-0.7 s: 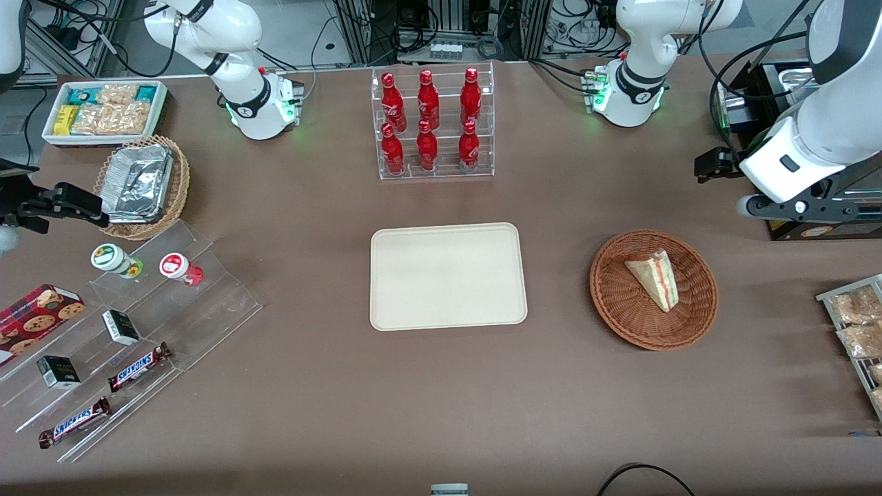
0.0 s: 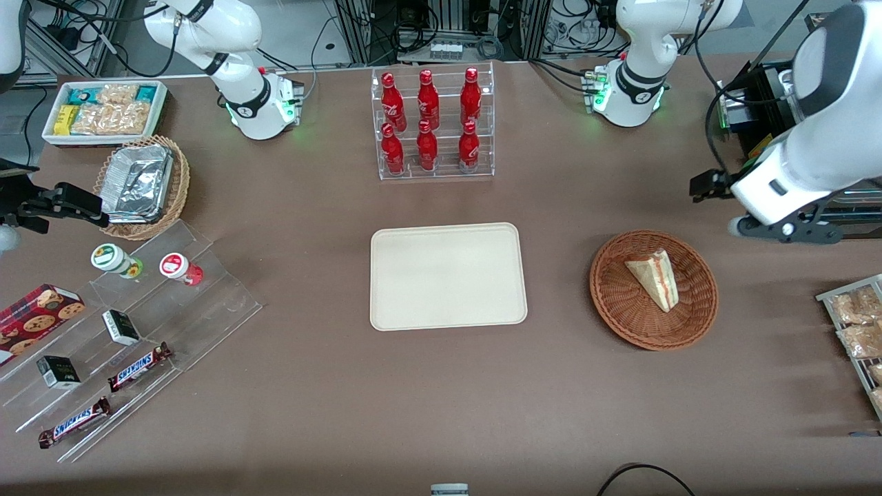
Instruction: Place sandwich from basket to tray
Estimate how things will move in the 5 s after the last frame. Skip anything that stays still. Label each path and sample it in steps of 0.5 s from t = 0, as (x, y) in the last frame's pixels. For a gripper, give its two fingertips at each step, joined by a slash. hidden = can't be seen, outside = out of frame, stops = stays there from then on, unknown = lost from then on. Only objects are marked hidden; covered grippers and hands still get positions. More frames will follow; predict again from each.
triangular sandwich: (655, 278) (655, 278) (655, 278) (655, 278) (655, 278) (654, 278) (646, 277) (597, 279) (551, 276) (508, 270) (464, 265)
gripper: (697, 197)/(752, 202) (671, 235)/(719, 239) (657, 257)/(697, 249) (652, 270)/(685, 253) (641, 273)/(672, 257) (645, 271)/(662, 261) (646, 265)/(651, 261) (597, 269)/(601, 265) (535, 275)/(539, 270) (493, 258)/(498, 255) (456, 245)/(462, 244)

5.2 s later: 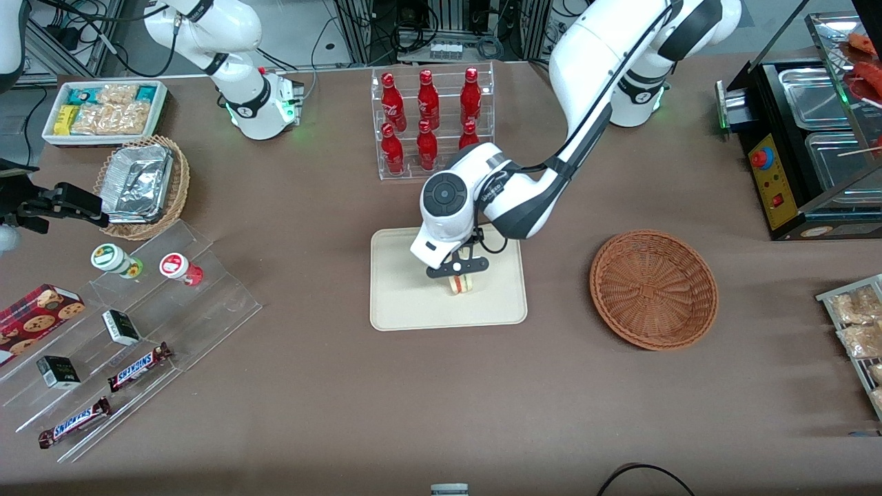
gripper: (452, 248)/(458, 247) (450, 259)/(455, 259) (447, 265)/(453, 265) (448, 265)/(453, 265) (448, 265)/(453, 265) (447, 265)/(454, 265) (434, 267)/(465, 264) (438, 262)/(478, 262) (480, 259)/(523, 259) (543, 262)/(590, 263) (600, 250)/(648, 248)

